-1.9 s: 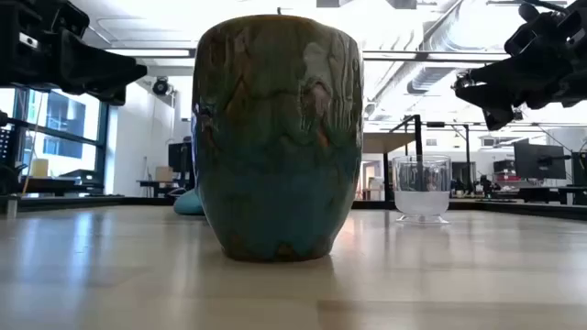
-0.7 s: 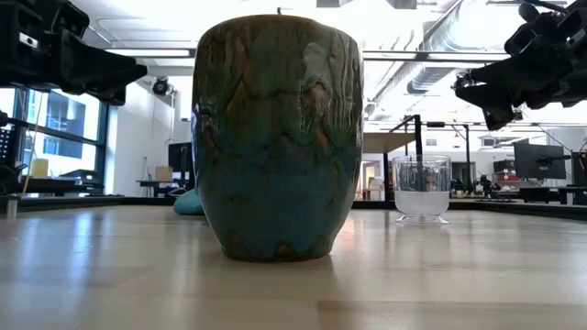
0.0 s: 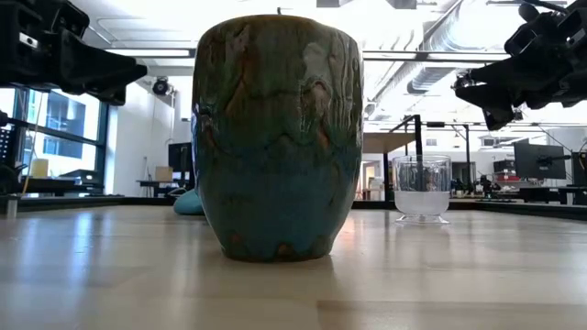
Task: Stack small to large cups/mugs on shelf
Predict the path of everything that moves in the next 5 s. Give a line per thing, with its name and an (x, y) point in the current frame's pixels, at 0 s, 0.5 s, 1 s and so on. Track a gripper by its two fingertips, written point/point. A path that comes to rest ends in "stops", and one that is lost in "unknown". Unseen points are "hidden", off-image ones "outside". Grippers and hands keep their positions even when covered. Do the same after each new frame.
robot's left gripper: (153, 58)/(144, 52) (153, 58)/(144, 52) (152, 53)/(144, 41) (149, 19)/(140, 3) (148, 12)/outside (149, 16)/outside (152, 21)/(144, 5) (155, 27)/(149, 11) (157, 37)/(151, 21) (158, 48)/(154, 33) (158, 64)/(155, 49)
robot's right gripper: (469, 79)/(456, 94) (469, 79)/(456, 94) (469, 69)/(456, 86) (467, 43)/(456, 69) (457, 37)/(449, 62) (456, 38)/(448, 62) (457, 39)/(449, 64) (449, 76)/(446, 98) (458, 23)/(448, 44) (433, 40)/(430, 55) (434, 77)/(429, 89)

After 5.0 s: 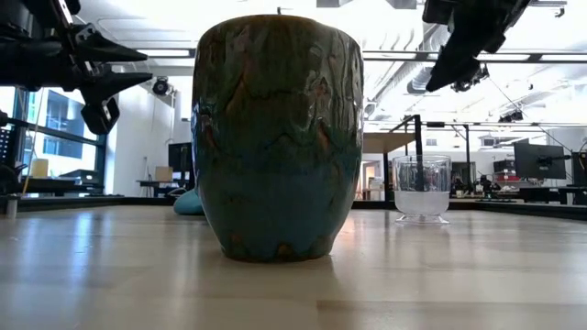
clear glass mug: (422, 189) (422, 189) (422, 189) (422, 189) (422, 189) (415, 189) (383, 192) (371, 194) (370, 194) (364, 194) (357, 194)
robot's right gripper: (434, 77)/(429, 89) (453, 108)/(440, 111) (469, 132)/(455, 134) (452, 139)/(440, 139) (444, 134)/(434, 136) (434, 139)/(427, 143) (448, 162)/(437, 164) (423, 147)/(413, 150) (408, 167)/(398, 165) (394, 175)/(386, 173) (382, 169)/(376, 166)

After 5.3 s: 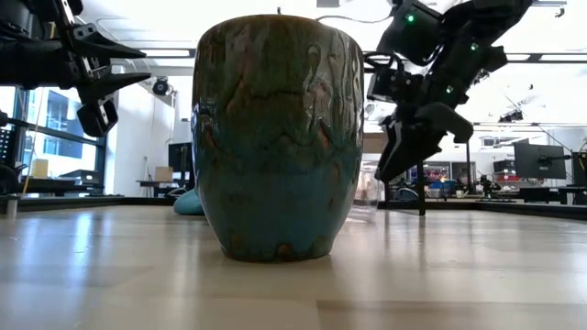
clear glass mug: (352, 193) (354, 193) (350, 192) (356, 182) (378, 162) (399, 142) (453, 139) (474, 152) (496, 162) (498, 161) (499, 166)
robot's right gripper: (383, 179)/(378, 177) (369, 178)/(366, 176) (364, 174)/(361, 172) (361, 171)/(361, 171) (383, 173)/(383, 173) (409, 134)/(409, 134) (468, 117)/(468, 117) (476, 139)/(476, 139) (495, 143)/(495, 143) (501, 141)/(501, 141) (499, 145)/(499, 145)

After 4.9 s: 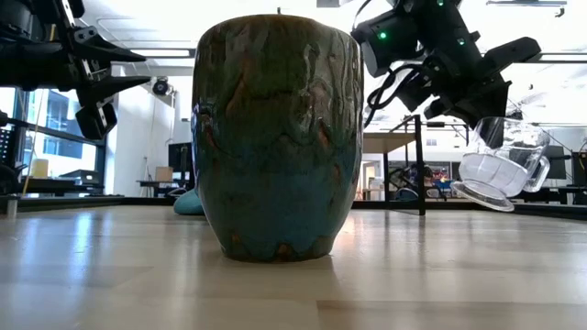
clear glass mug: (501, 163) (493, 179) (488, 182) (501, 187) (506, 188) (504, 188) stops
robot's right gripper: (499, 144)/(499, 144) (497, 146)/(495, 146) (493, 147)/(491, 148) (495, 148)/(491, 149) (488, 149)/(482, 152) (485, 151)/(479, 153) (476, 140)/(471, 142) (477, 138)/(471, 142) (484, 146)/(478, 149) (475, 142)/(470, 145) (481, 155)/(476, 157)

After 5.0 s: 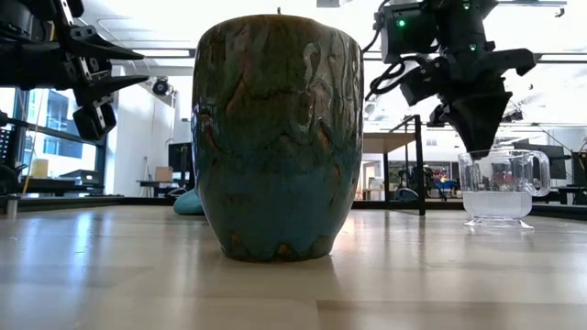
clear glass mug: (501, 189) (501, 189) (501, 189) (499, 189) (498, 188) (496, 188) (494, 186) (491, 184) (490, 185) (483, 165) (468, 134)
robot's right gripper: (481, 155)/(476, 157) (469, 156)/(465, 158) (474, 156)/(469, 158) (475, 156)/(470, 158) (475, 156)/(470, 158) (472, 157)/(467, 159) (482, 164)/(478, 167) (475, 164)/(473, 165) (472, 165)/(472, 165) (477, 158)/(477, 158) (458, 123)/(458, 123)

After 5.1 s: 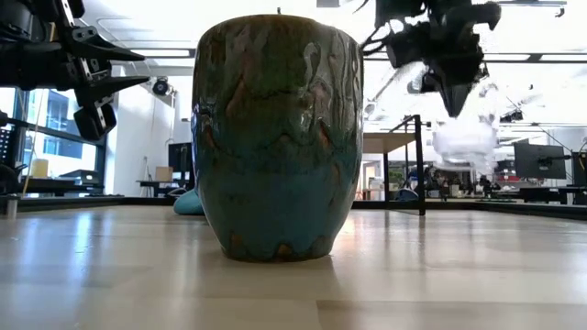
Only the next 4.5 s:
clear glass mug: (465, 127) (451, 77) (425, 55) (377, 60) (368, 80) (360, 89) (359, 97) (358, 100) (357, 106) (355, 106)
robot's right gripper: (455, 115)/(455, 115) (446, 70)/(446, 70) (427, 53)/(427, 53) (381, 51)/(381, 51) (379, 70)/(379, 70) (373, 79)/(373, 79) (374, 90)/(374, 90) (371, 92)/(371, 92) (373, 101)/(373, 101) (371, 101)/(371, 101)

